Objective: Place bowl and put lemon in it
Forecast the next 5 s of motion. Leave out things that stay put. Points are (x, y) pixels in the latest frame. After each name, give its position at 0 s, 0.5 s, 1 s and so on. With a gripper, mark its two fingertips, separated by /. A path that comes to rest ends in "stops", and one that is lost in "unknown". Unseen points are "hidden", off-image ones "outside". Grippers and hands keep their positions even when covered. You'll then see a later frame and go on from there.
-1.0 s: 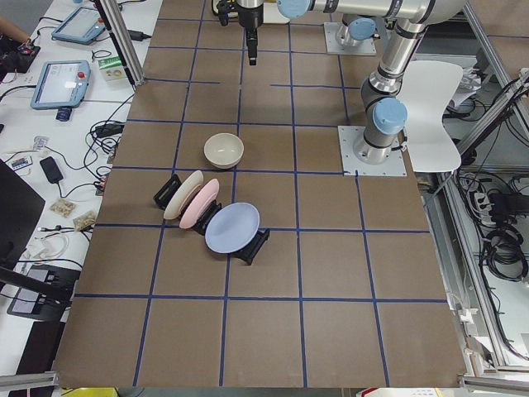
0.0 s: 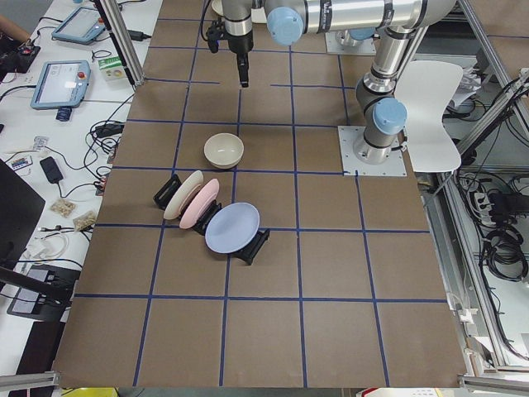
cream bowl: (224, 151) (224, 151) (224, 151) (224, 151) (224, 149) (226, 140) (228, 118) (231, 99) (234, 82) (236, 74) (236, 75)
right gripper: (245, 87)/(244, 82) (237, 120)/(236, 113) (229, 153)/(228, 145) (225, 168)/(224, 161) (224, 167)/(224, 162) (224, 158)/(224, 154) (226, 137)/(226, 133) (229, 116)/(229, 112) (236, 96)/(235, 92) (236, 85)/(235, 81) (229, 84)/(229, 79)

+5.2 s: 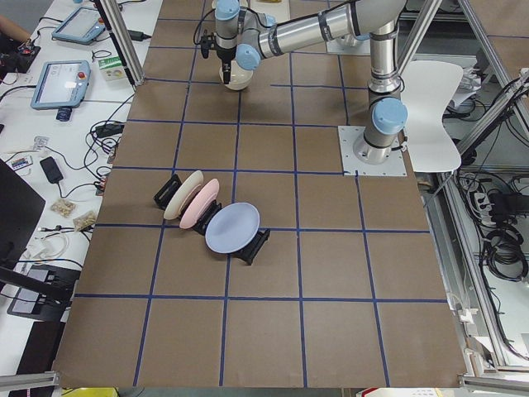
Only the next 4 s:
right gripper: (226, 84)/(226, 79) (235, 79)/(235, 74) (243, 73)/(243, 69) (246, 70)/(246, 65) stops
left gripper: outside outside (232, 75)/(239, 67) (232, 73)/(239, 65) (232, 69)/(240, 61) (232, 65)/(240, 57) (235, 61)/(243, 54) (241, 58)/(247, 52) (246, 55)/(250, 50)

